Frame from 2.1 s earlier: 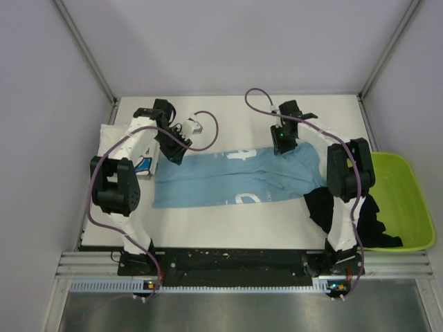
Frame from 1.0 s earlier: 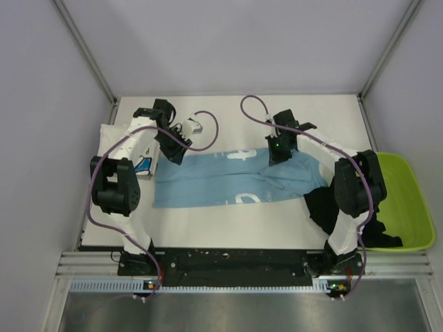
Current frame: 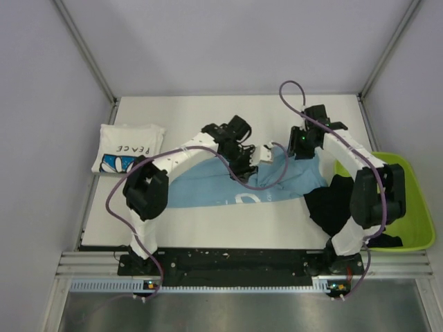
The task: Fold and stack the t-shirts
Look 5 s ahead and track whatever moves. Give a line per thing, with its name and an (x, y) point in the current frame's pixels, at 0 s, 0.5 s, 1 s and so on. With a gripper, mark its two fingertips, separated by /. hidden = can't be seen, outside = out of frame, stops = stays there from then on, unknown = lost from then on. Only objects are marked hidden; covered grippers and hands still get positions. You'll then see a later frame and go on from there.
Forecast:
robot's left gripper: (247, 173)/(247, 182) (266, 180)/(266, 190) (265, 184)/(264, 193) (263, 190)/(263, 190) (261, 190)/(261, 190) (261, 189)/(261, 189) (263, 168)/(263, 168) (262, 158)/(265, 165) (262, 165)/(268, 172) (262, 164)/(262, 164) (260, 161)/(265, 166)
robot's right gripper: (286, 157)/(294, 158) (284, 162)/(292, 163) (286, 167)/(286, 167) (293, 174)/(293, 174) (296, 188)/(296, 188) (296, 191)/(296, 191) (298, 164)/(299, 164) (302, 157)/(302, 158) (301, 160)/(301, 160) (303, 162)/(304, 162) (302, 161)/(308, 163)

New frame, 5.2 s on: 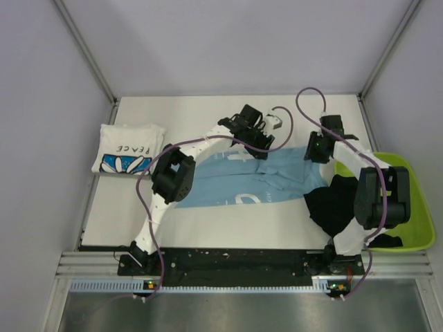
blue printed t-shirt: (239, 177) (242, 178) (242, 178) (243, 177) (244, 170) (244, 164) (244, 166) stops
robot's left gripper: (261, 153)/(266, 159) (265, 166)/(267, 168) (261, 170)/(263, 173) (241, 147)/(243, 151) (170, 163)/(174, 166) (171, 174)/(174, 177) (170, 185)/(173, 187) (189, 212)/(190, 217) (177, 189)/(179, 198) (182, 210)/(179, 223) (182, 209)/(178, 222)
robot's right gripper: (305, 159)/(311, 160) (295, 176)/(295, 176) (304, 175)/(304, 176) (309, 149)/(310, 149) (299, 130)/(300, 130) (308, 115)/(309, 115) (313, 149)/(313, 149) (294, 113)/(295, 114) (270, 109)/(280, 104) (230, 235)/(224, 221) (232, 245)/(226, 233)

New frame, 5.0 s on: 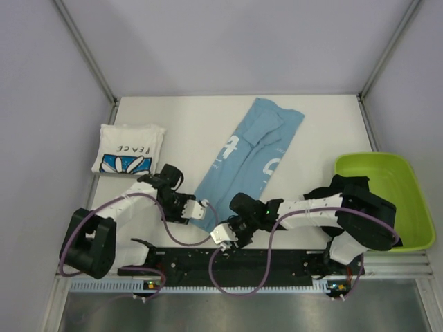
blue printed t-shirt: (243, 169) (243, 169) (250, 158) (255, 149) (256, 148) (257, 147) (257, 147) (257, 147) (256, 149) (250, 162) (242, 181)
robot's left gripper: (182, 210)/(178, 222) (184, 218)/(184, 218) (199, 190)/(199, 190) (221, 148)/(221, 148) (227, 143)/(227, 143) (225, 125)/(229, 130) (220, 152)/(220, 162) (217, 169)/(214, 179) (214, 174)/(214, 174) (203, 198)/(203, 198) (204, 193)/(204, 193)
robot's right gripper: (232, 245)/(226, 234) (229, 240)/(228, 240) (239, 204)/(239, 203) (263, 168)/(263, 167) (270, 157)/(271, 156) (277, 149)/(282, 144) (258, 170)/(263, 160) (260, 204)/(260, 193) (259, 197)/(259, 197) (261, 211)/(261, 211) (267, 195)/(267, 194)

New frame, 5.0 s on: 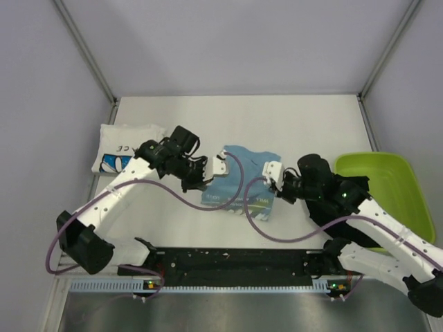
blue printed t-shirt: (242, 182) (243, 174) (244, 167) (245, 165) (245, 165) (245, 165) (241, 168) (218, 169) (186, 166) (156, 160) (140, 151)
robot's left gripper: (205, 189)/(205, 189) (218, 143)/(218, 143) (223, 139)/(223, 139) (217, 135)/(222, 139) (209, 130)/(220, 135) (220, 157)/(231, 157) (236, 161)/(236, 161) (204, 161)/(204, 161) (168, 158)/(168, 158) (148, 146)/(148, 146) (129, 130)/(129, 130)
robot's right gripper: (269, 190)/(269, 189) (278, 154)/(278, 154) (277, 146)/(277, 146) (277, 135)/(280, 133) (271, 143)/(287, 142) (265, 165)/(277, 168) (262, 162)/(274, 165) (280, 161)/(302, 164) (288, 163)/(311, 164) stops

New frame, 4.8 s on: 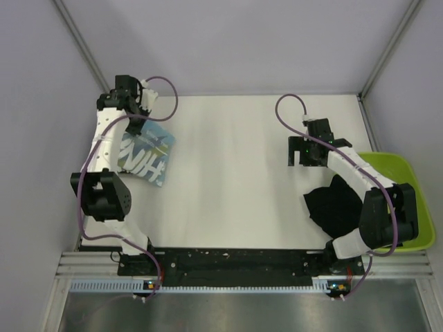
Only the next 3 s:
blue printed t-shirt: (144, 153) (135, 148) (123, 150) stops
robot's left gripper: (135, 134)/(135, 134) (117, 129)/(117, 129) (93, 140)/(102, 142) (98, 136)/(112, 140) (170, 151)/(186, 165) (170, 165)/(189, 175) (170, 152)/(190, 162)
robot's right gripper: (290, 163)/(314, 164) (291, 163)/(314, 163) (291, 164)/(314, 163) (291, 164)/(314, 163) (291, 160)/(314, 160) (302, 158)/(326, 159) (310, 156)/(336, 158)

